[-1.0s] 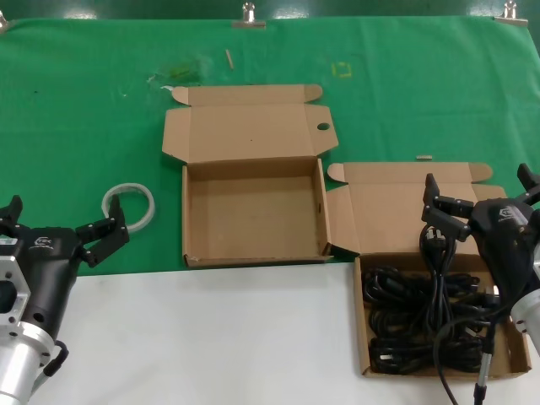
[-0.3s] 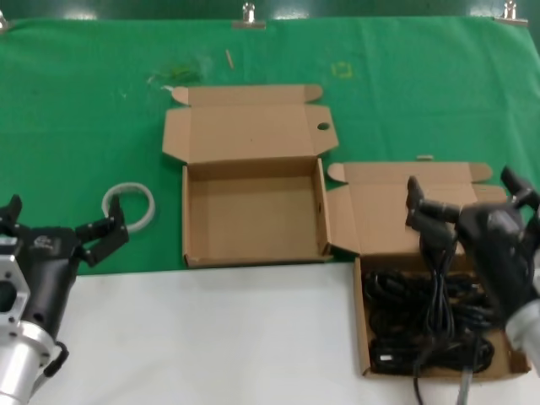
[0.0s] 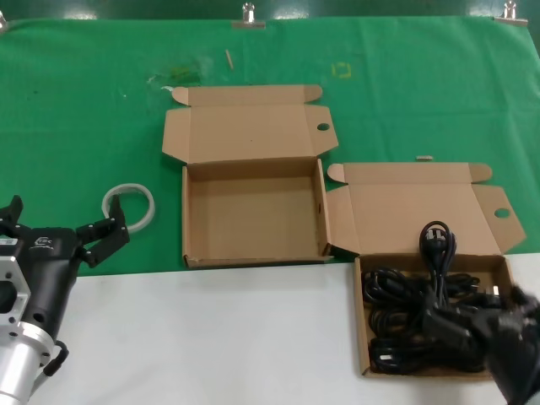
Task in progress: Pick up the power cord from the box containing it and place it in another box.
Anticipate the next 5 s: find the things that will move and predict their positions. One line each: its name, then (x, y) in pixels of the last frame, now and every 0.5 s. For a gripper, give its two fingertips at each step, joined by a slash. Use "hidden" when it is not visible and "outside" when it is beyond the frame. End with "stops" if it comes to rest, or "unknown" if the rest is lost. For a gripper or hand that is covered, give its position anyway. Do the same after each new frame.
bundled black power cord: (438, 279) (438, 279) (440, 279) (451, 277) (447, 275) (447, 275) (447, 275) (447, 275) (448, 275) (452, 274) (456, 273)
robot's left gripper: (25, 188)/(120, 192) (30, 186)/(117, 189) (44, 181)/(107, 184) (62, 177)/(93, 179) (74, 176)/(83, 177) stops
robot's right gripper: (424, 283)/(506, 280) (430, 291)/(503, 299) (429, 282)/(482, 287) (442, 275)/(471, 279) (430, 212)/(441, 212) (297, 167)/(302, 166) (382, 188)/(387, 187) (462, 254)/(477, 257) (443, 270)/(464, 276) (447, 275)/(458, 278) (451, 274)/(460, 277)

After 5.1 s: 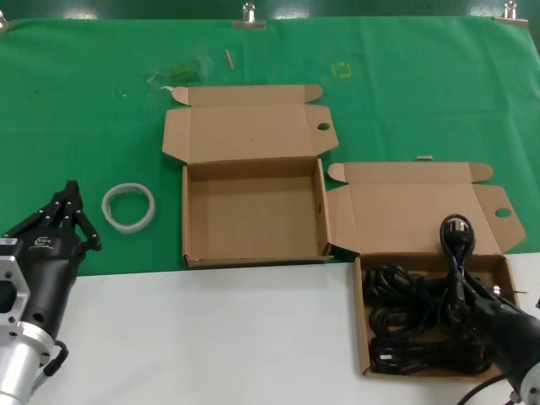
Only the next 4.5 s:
bundled black power cord: (456, 273) (421, 221) (316, 190) (269, 197) (266, 213) stops
robot's left gripper: (75, 176)/(81, 177) (75, 176)/(81, 177) (75, 176)/(81, 177) (75, 176)/(81, 177) (75, 176)/(81, 177) (73, 176)/(83, 177) (63, 177)/(92, 178) (45, 181)/(107, 183) (29, 186)/(117, 190) (25, 188)/(120, 192)
robot's right gripper: (453, 274)/(462, 276) (434, 239)/(443, 240) (291, 198)/(300, 194) (264, 194)/(275, 187) (289, 138)/(314, 125) (308, 128)/(366, 103) (328, 141)/(403, 114) (353, 151)/(436, 127) (382, 161)/(467, 143) (411, 173)/(498, 160)

